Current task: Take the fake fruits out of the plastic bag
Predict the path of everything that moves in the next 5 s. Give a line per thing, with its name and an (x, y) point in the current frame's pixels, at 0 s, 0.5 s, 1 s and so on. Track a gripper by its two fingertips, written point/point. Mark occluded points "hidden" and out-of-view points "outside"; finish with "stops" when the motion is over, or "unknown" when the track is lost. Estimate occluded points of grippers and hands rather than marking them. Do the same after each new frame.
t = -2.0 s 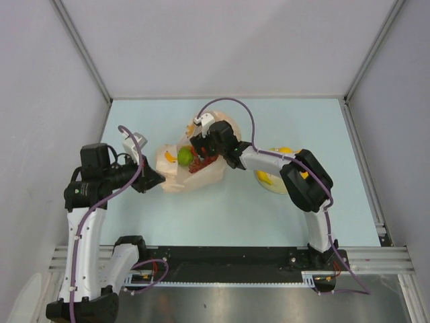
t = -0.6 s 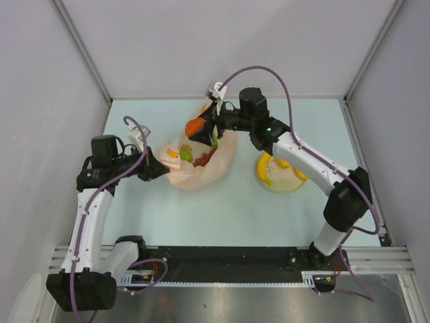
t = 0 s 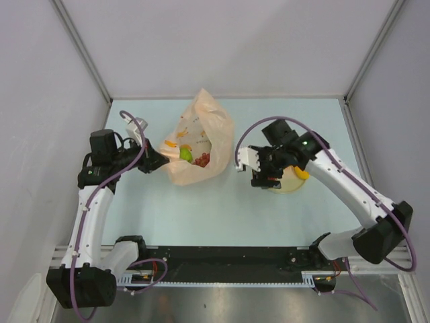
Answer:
translucent peach plastic bag: (199, 144) (198, 144) (198, 145) (198, 145) (197, 144) (196, 145) (196, 153) (198, 169) (197, 171) (194, 169) (196, 163)
red-orange fake fruit: (272, 175) (279, 171) (278, 166) (274, 164) (273, 164) (273, 164) (274, 165) (275, 162) (275, 162) hidden hidden
small green fake fruit: (185, 155) (185, 155) (185, 155) (185, 155) (185, 155) (185, 155) (185, 156) (187, 160) (187, 161) (186, 159) (201, 143)
bunch of red fake grapes: (203, 160) (202, 161) (202, 161) (202, 161) (202, 161) (201, 162) (201, 165) (203, 172) (203, 171) (202, 170) (204, 168)
robot's left gripper: (169, 159)/(169, 159) (168, 161)/(168, 161) (166, 163)/(166, 163) (166, 163)/(166, 163) (167, 162)/(167, 162) (167, 168)/(167, 168) (161, 163)/(161, 163) (162, 177)/(162, 177) (165, 195)/(165, 195) (165, 194)/(165, 194) (165, 173)/(165, 173)
robot's right gripper: (261, 186)/(259, 165) (282, 182)/(276, 165) (279, 172)/(274, 155) (275, 171)/(272, 154) (266, 166)/(265, 145) (226, 155)/(228, 134) (195, 168)/(195, 165) (199, 174)/(205, 160) (185, 169)/(197, 155) (182, 164)/(193, 153) (184, 146)/(190, 137)

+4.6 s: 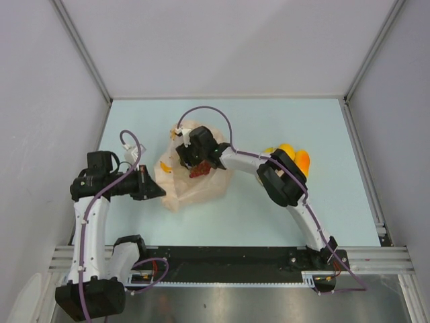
translucent peach plastic bag: (193, 168) (197, 162) (199, 159) (199, 159) (199, 159) (199, 159) (199, 160) (198, 160) (198, 162) (199, 166) (203, 166)
small green fake fruit: (186, 159) (205, 138) (251, 151) (294, 178) hidden hidden hidden (292, 180) hidden hidden hidden
robot's left gripper: (165, 192)/(165, 192) (165, 168)/(165, 168) (164, 158)/(164, 158) (167, 155)/(167, 155) (166, 156)/(166, 156) (166, 157)/(166, 157) (166, 156)/(166, 156) (168, 159)/(168, 159) (169, 162)/(169, 162) (168, 169)/(168, 169) (171, 171)/(171, 171)
robot's right gripper: (183, 162)/(192, 155) (189, 136)/(194, 125) (261, 155)/(267, 142) (291, 185)/(296, 173) (288, 180)/(292, 167) (289, 179)/(292, 166) (288, 182)/(293, 162) (257, 162)/(262, 136) (188, 171)/(191, 160) (202, 179)/(208, 170) (208, 150)/(225, 137)

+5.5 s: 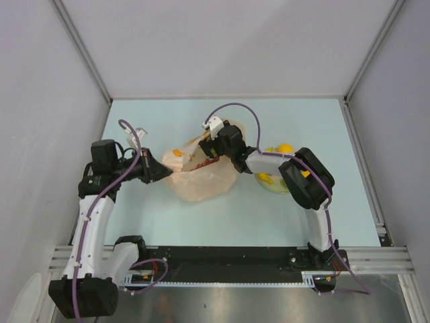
green fake apple: (214, 151) (205, 145) (202, 145) (207, 157) (254, 174) hidden (281, 182) stops
robot's left gripper: (173, 171)/(173, 171) (174, 172)/(174, 172) (174, 170)/(174, 170) (172, 160)/(172, 160) (168, 159)/(168, 159) (155, 158)/(155, 158) (155, 158)/(155, 158) (156, 160)/(156, 160) (157, 161)/(157, 161) (157, 161)/(157, 161) (160, 163)/(160, 163)
robot's right gripper: (206, 148)/(222, 135) (196, 142)/(209, 132) (196, 145)/(206, 134) (200, 167)/(204, 149) (259, 182)/(266, 163) (269, 190)/(276, 174) (269, 189)/(277, 173) (271, 189)/(278, 173) (273, 188)/(281, 170) (272, 189)/(283, 169) (224, 167)/(232, 148)

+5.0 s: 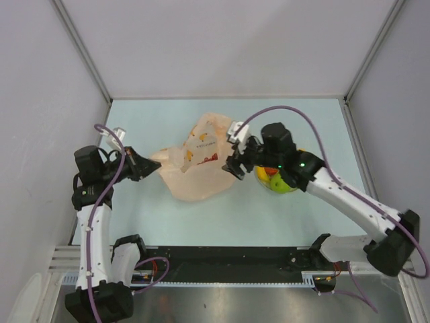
translucent peach plastic bag: (200, 159) (199, 166) (198, 174) (200, 178) (201, 181) (203, 182) (203, 182) (203, 181) (203, 180) (201, 177) (193, 144)
bunch of red fake grapes: (209, 160) (206, 168) (202, 177) (202, 178) (203, 177) (204, 177) (205, 178) (203, 179) (202, 176) (199, 167) (252, 152)
robot's left gripper: (160, 163)/(160, 163) (164, 178)/(164, 178) (158, 184)/(158, 184) (171, 207)/(171, 207) (173, 199)/(173, 199) (173, 194)/(173, 194) (171, 188)/(171, 188) (171, 187)/(171, 187) (170, 186)/(170, 186) (170, 164)/(170, 164) (160, 104)/(160, 104)
robot's right gripper: (223, 167)/(232, 148) (199, 193)/(202, 183) (196, 183)/(204, 168) (200, 197)/(209, 181) (208, 174)/(217, 155) (207, 177)/(207, 173) (199, 163)/(199, 162) (212, 182)/(211, 169) (207, 172)/(207, 172) (201, 155)/(201, 155) (270, 134)/(270, 134)

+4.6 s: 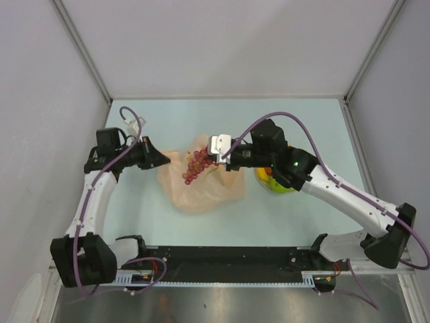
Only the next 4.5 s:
translucent peach plastic bag: (201, 176) (191, 137) (186, 130) (186, 132) stops
bunch of red fake grapes: (198, 165) (262, 149) (294, 154) (293, 154) (291, 155) (287, 158) stops
robot's left gripper: (170, 160)/(170, 160) (158, 96)/(158, 96) (163, 118)/(163, 118) (163, 122)/(163, 122) (163, 124)/(163, 124) (163, 124)/(163, 124) (163, 125)/(163, 125) (145, 118)/(164, 120) (129, 122)/(152, 125) (127, 138)/(150, 138)
robot's right gripper: (206, 156)/(206, 156) (277, 135)/(277, 135) (301, 149)/(301, 149) (298, 147)/(298, 147) (295, 149)/(295, 149) (287, 151)/(297, 152) (293, 139)/(314, 140) (304, 139)/(327, 143) (308, 136)/(332, 141) (307, 135)/(330, 141)

